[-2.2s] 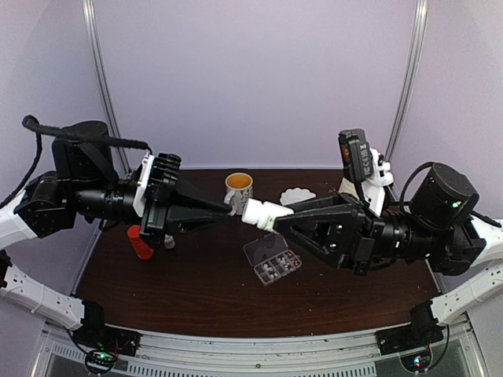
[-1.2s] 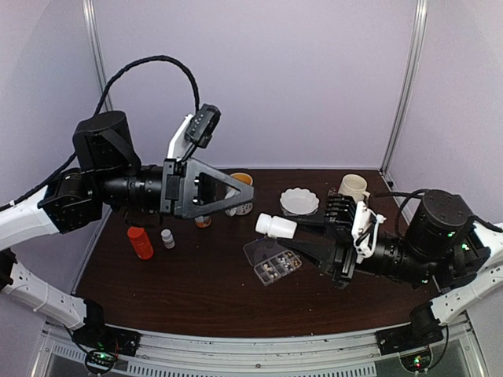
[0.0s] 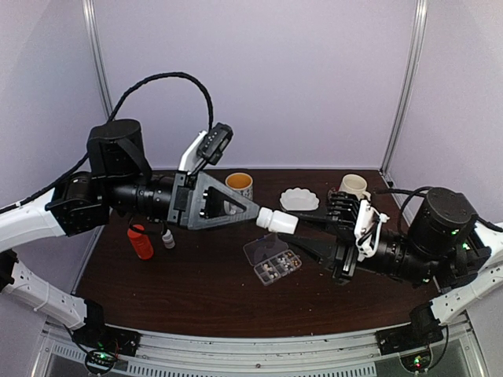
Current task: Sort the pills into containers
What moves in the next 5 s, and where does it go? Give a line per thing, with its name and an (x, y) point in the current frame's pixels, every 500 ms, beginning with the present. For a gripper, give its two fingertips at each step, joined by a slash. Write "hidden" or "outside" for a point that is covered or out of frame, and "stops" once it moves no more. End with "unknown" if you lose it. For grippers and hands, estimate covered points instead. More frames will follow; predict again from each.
small white pill bottle: (277, 221) (275, 223) (275, 223) (273, 216) (271, 212) (269, 217) (265, 219) (261, 220) (218, 238) (194, 252) (187, 252)
robot's left gripper: (258, 214)/(257, 211) (264, 220)/(264, 218) (264, 220)/(264, 220) (260, 207)/(259, 209) (260, 209)/(260, 216) (260, 213)/(259, 215) (261, 213)/(260, 215) (259, 215)/(259, 216) (205, 232)/(211, 234) (190, 253)/(195, 256) (180, 246)/(192, 251)
robot's right gripper: (281, 233)/(287, 218) (278, 235)/(284, 220) (279, 234)/(284, 219) (275, 220)/(278, 212) (275, 220)/(278, 213) (270, 226)/(273, 218) (273, 222)/(276, 215) (275, 229)/(288, 205) (311, 234)/(333, 213) (317, 232)/(342, 218) (311, 243)/(334, 228)

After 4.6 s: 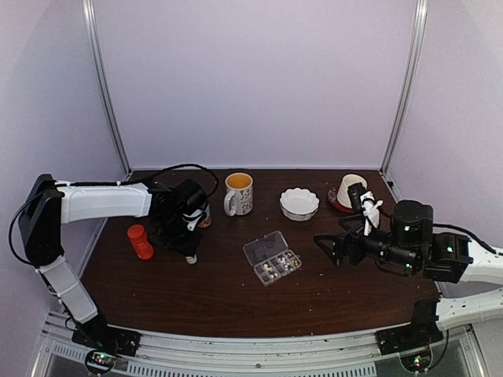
clear plastic pill organizer: (272, 258) (272, 258) (272, 258) (272, 258) (272, 258) (272, 258) (272, 258) (273, 260) (275, 263) (277, 265) (277, 267)
robot's left gripper: (186, 251)/(192, 254) (178, 245)/(193, 251) (182, 210)/(210, 219) (213, 217)/(232, 223) (224, 228)/(239, 234) (238, 241)/(241, 242) (250, 247)/(250, 247) (255, 247)/(255, 247) (267, 258)/(267, 258) (268, 262)/(268, 262) (268, 265)/(270, 267)
robot's right gripper: (315, 236)/(339, 222) (310, 245)/(332, 230) (304, 263)/(319, 256) (297, 277)/(297, 277) (294, 286)/(294, 286) (289, 284)/(289, 284) (289, 281)/(289, 281) (285, 278)/(285, 278) (285, 278)/(285, 278) (294, 278)/(294, 278) (301, 273)/(303, 273)

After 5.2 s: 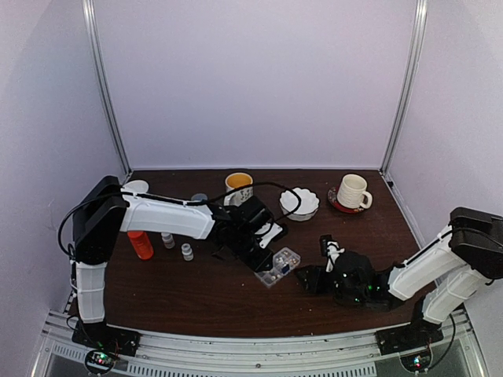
robot's left gripper: (266, 265)/(270, 268) (264, 263)/(269, 267) (265, 263)/(270, 267) (265, 263)/(270, 267) (265, 263)/(270, 267) (265, 262)/(274, 269) (269, 261)/(275, 266) (271, 260)/(277, 265) (271, 259)/(277, 263) (274, 259)/(280, 263) (275, 260)/(281, 264)
robot's right gripper: (295, 271)/(307, 272) (284, 261)/(295, 263) (288, 261)/(288, 261) (285, 266)/(285, 266) (292, 276)/(292, 276) (290, 278)/(290, 278) (288, 276)/(288, 276) (289, 276)/(289, 276) (289, 274)/(289, 274) (300, 276)/(300, 276) (296, 275)/(296, 275)

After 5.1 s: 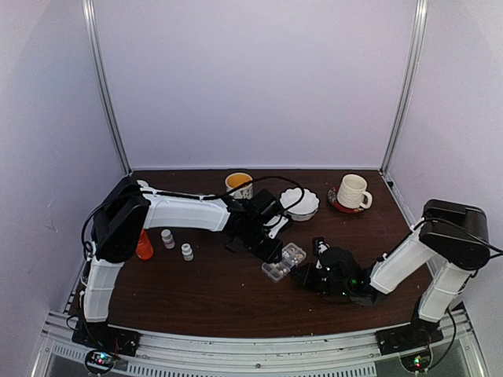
orange pill bottle: (141, 242) (141, 242) (141, 242) (141, 242) (141, 242) (141, 242) (141, 242) (141, 242) (141, 242) (140, 238) (145, 232)
robot's left gripper: (274, 259)/(280, 263) (278, 261)/(284, 265) (278, 261)/(284, 265) (275, 259)/(281, 263) (277, 259)/(285, 263) (261, 227)/(276, 236) (183, 200)/(210, 212) (109, 219)/(139, 220) (117, 234)/(145, 235) (127, 232)/(147, 234) (127, 216)/(142, 216)
robot's right gripper: (293, 273)/(293, 273) (307, 272)/(307, 272) (305, 276)/(305, 276) (297, 269)/(297, 269) (299, 271)/(299, 271) (319, 246)/(322, 246) (346, 217)/(374, 215) (359, 220)/(389, 218) stops

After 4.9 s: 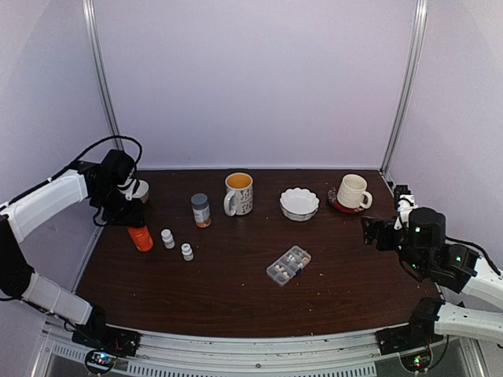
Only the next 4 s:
orange pill bottle: (139, 234) (181, 218) (201, 221) (208, 229) stops
robot's left gripper: (128, 223)/(142, 224) (166, 199)/(181, 201) (192, 207)/(207, 211) (195, 217)/(219, 225) (154, 182)/(185, 188) (100, 199)/(131, 200) (98, 199)/(127, 200) (99, 203)/(125, 204) (100, 204)/(127, 205)
robot's right gripper: (363, 219)/(392, 219) (364, 218)/(393, 218) (371, 218)/(399, 219) (372, 218)/(400, 220) (372, 211)/(401, 212) (383, 199)/(411, 202) (378, 204)/(404, 205) (379, 197)/(406, 199) (381, 196)/(408, 198)

